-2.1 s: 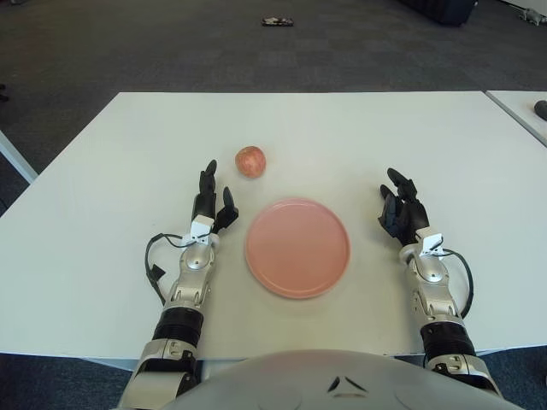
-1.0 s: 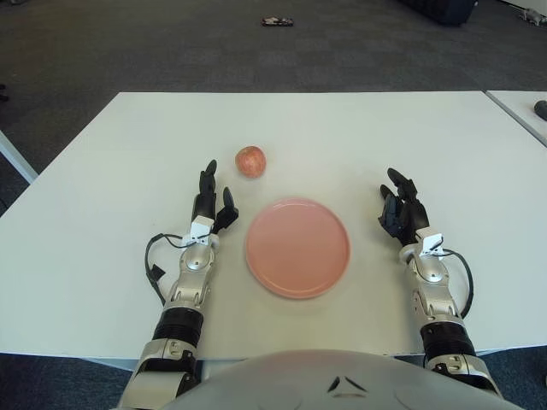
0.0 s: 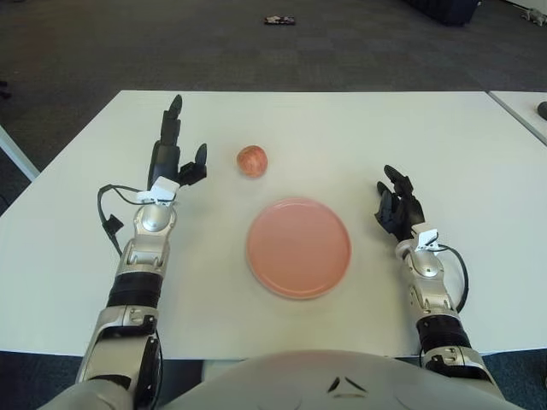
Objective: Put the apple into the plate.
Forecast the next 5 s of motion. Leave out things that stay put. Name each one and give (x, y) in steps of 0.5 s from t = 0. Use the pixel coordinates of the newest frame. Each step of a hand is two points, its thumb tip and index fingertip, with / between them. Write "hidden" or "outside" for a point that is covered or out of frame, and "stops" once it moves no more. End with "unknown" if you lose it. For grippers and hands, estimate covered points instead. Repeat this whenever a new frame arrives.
left robot hand: (204, 144)/(179, 96) (219, 122)/(197, 67) (246, 126)/(230, 61) (247, 143)/(250, 82) (248, 160)/(270, 103) (240, 169)/(269, 118) (230, 177)/(262, 132) (230, 176)/(262, 130) (238, 174)/(268, 125) (243, 169)/(273, 115) (244, 170)/(271, 115)

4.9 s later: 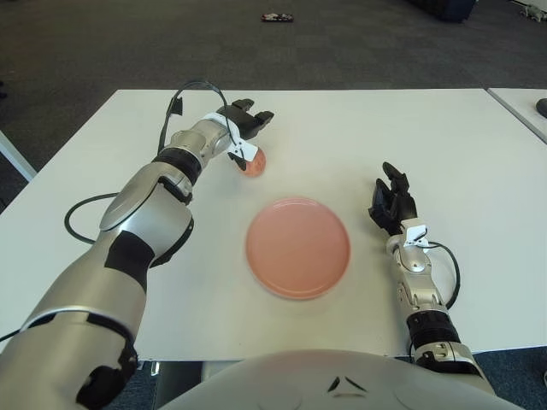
left robot hand: (244, 169)/(273, 114) (240, 173)/(267, 120) (233, 183)/(260, 135) (232, 185)/(259, 140) (233, 185)/(260, 139) (237, 184)/(263, 138) (243, 185)/(268, 138) (245, 186)/(269, 137) (252, 188)/(273, 137) stops

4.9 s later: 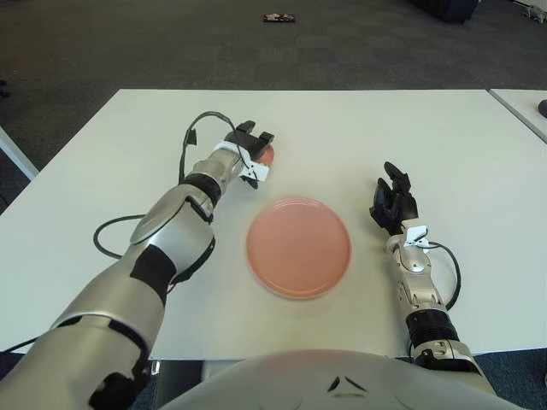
red apple: (259, 155) (254, 157) (250, 158) (246, 160) (244, 161) (244, 162) (244, 162) (242, 160) (250, 159) (265, 148) (271, 140)
left robot hand: (256, 188)/(273, 137) (252, 185)/(270, 140) (248, 181)/(266, 144) (245, 180)/(262, 148) (244, 181)/(261, 152) (244, 181)/(261, 153) (248, 179)/(259, 152) (256, 171)/(255, 149) (265, 159)/(258, 143) (269, 139)/(268, 128) (269, 130)/(273, 120)

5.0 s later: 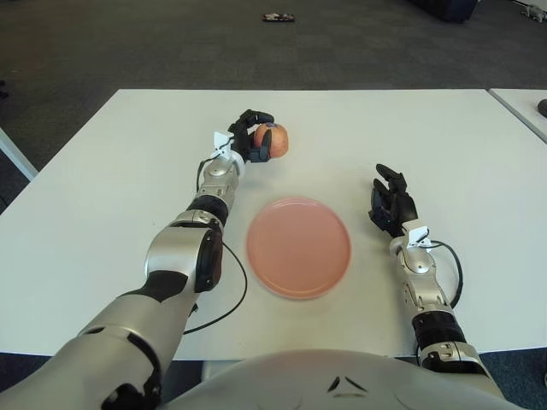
red apple: (271, 140) (273, 132) (278, 120) (288, 142) (292, 174) (292, 197) (288, 208) (284, 222) (282, 233) (287, 227) (289, 223)
pink plate: (298, 248) (298, 248) (298, 248) (298, 248) (298, 248) (298, 248) (298, 248) (298, 248) (298, 248) (301, 242) (303, 236)
left robot hand: (269, 130)/(273, 120) (269, 122)/(276, 110) (273, 115)/(282, 96) (283, 144)/(298, 119) (287, 181)/(307, 154) (286, 208)/(309, 180) (283, 221)/(308, 193) (280, 239)/(307, 212) (278, 253)/(307, 227) (283, 252)/(312, 226) (285, 249)/(314, 223)

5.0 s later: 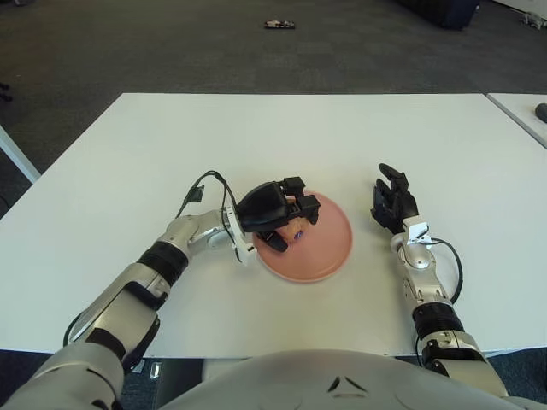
red apple: (289, 223) (289, 221) (288, 219) (287, 219) (285, 220) (285, 220) (292, 219) (315, 215) (313, 214) (290, 219) (295, 215)
left robot hand: (285, 249)/(314, 223) (286, 248)/(314, 221) (285, 246)/(313, 219) (285, 245)/(312, 218) (284, 244)/(310, 216) (284, 246)/(311, 215) (287, 251)/(317, 206) (287, 252)/(323, 190) (286, 243)/(319, 177) (282, 209)/(304, 136) (240, 150)/(229, 95)

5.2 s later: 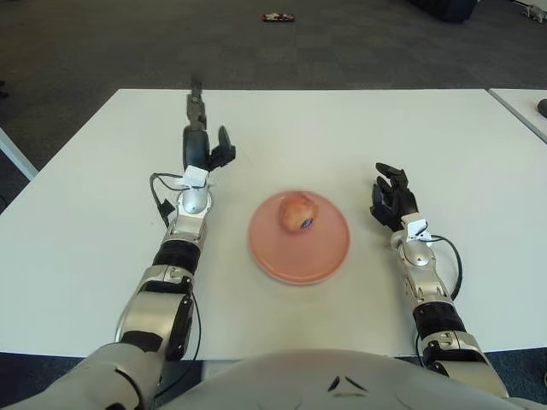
red apple: (298, 213) (304, 207) (299, 213) (296, 221) (293, 222) stops
left robot hand: (222, 126)/(197, 79) (189, 129)/(161, 91) (186, 138)/(159, 107) (198, 150)/(178, 123) (207, 164)/(194, 141) (209, 168)/(201, 148) (212, 171)/(204, 149) (217, 174)/(209, 150) (223, 178)/(214, 151) (227, 181)/(216, 152) (228, 183)/(217, 153)

